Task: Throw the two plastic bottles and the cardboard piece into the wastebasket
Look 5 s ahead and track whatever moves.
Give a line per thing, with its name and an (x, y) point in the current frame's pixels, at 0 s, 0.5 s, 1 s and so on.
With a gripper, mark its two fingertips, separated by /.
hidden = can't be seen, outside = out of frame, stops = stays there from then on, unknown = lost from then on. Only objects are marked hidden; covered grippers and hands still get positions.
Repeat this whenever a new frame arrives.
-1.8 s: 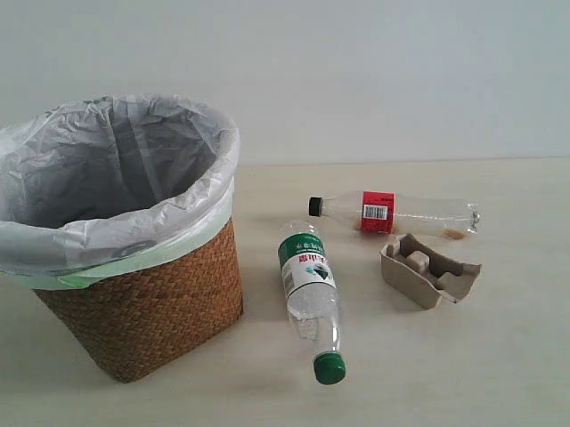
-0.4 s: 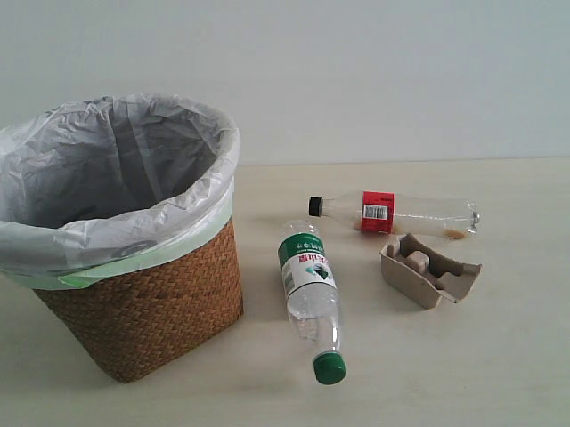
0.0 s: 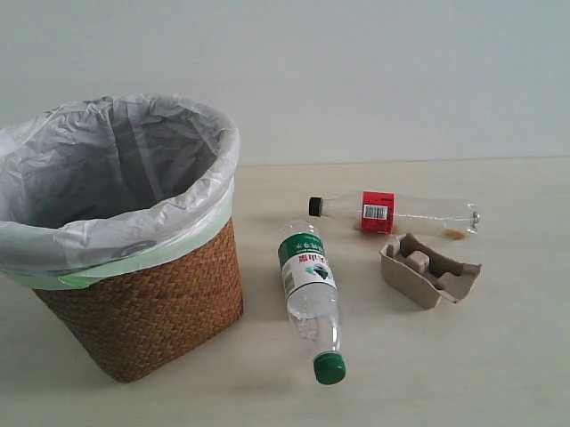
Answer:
cardboard egg carton piece: (429, 270) (429, 270) (429, 270) (429, 270) (429, 270) (429, 270) (429, 270) (430, 272) (430, 273) (430, 275) (478, 262)
robot's right gripper: outside (553, 150)/(560, 149) (455, 228)/(508, 199) (402, 266)/(441, 234) (395, 272)/(431, 240) (407, 277)/(440, 247) (396, 272)/(427, 242) (397, 275)/(426, 244) (396, 289)/(424, 259) (405, 284)/(421, 271) (369, 228)/(392, 218)

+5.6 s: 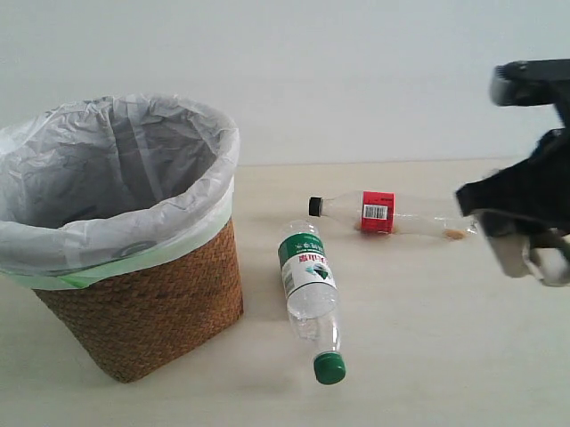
cardboard egg carton piece: (534, 246) (347, 149) (160, 52) hidden hidden hidden hidden hidden hidden hidden hidden
green-label plastic bottle: (311, 294) (311, 294) (311, 294) (311, 294) (311, 294) (311, 294) (326, 294) (326, 294) (334, 290) (345, 280) (443, 273)
robot's right gripper: (492, 225)/(524, 221) outside outside (291, 96)/(361, 88) (301, 229)/(359, 217) (300, 268)/(346, 259) (290, 293)/(353, 279) (291, 293)/(356, 280) (308, 315)/(353, 304) (320, 310)/(362, 298) (401, 294)/(451, 285)

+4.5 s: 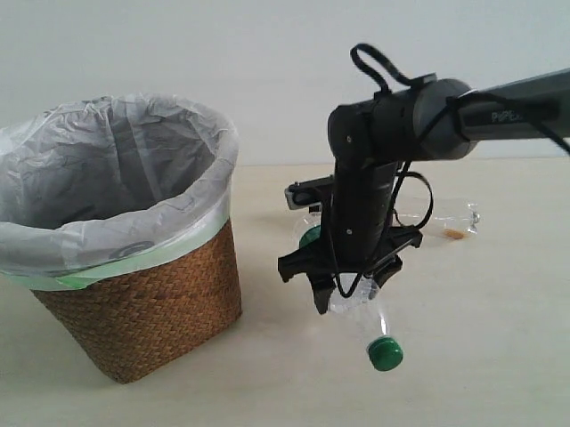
green-label plastic bottle: (345, 280) (443, 273) (567, 230) (534, 242) (361, 227) (188, 213) (153, 210) stops
red-label plastic bottle: (397, 214) (397, 214) (397, 214) (397, 214) (397, 214) (397, 214) (397, 214) (397, 214) (395, 217) (400, 225) (406, 246)
robot's right gripper: (320, 310)/(362, 298) (401, 294)/(451, 285) (563, 262)/outside (508, 272)/(563, 279) outside (417, 119)/(477, 101) (426, 171)/(458, 134) (403, 221)/(434, 181) (385, 238)/(412, 199) (388, 247)/(413, 217) (395, 265)/(421, 245)

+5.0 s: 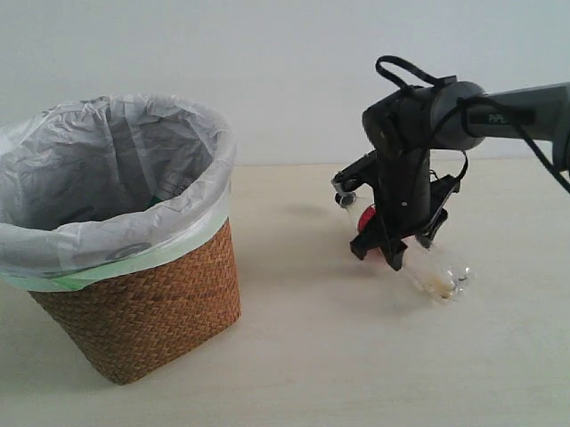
red-label plastic bottle: (406, 246) (423, 252) (496, 191) hidden (362, 149) (241, 175) (120, 200) (96, 205) stops
robot's right gripper: (395, 265)/(421, 245) (397, 269)/(436, 256) (469, 215)/(519, 204) outside (317, 142)/(355, 156) outside (393, 77)/(398, 76) (480, 144)/(484, 144) outside outside outside

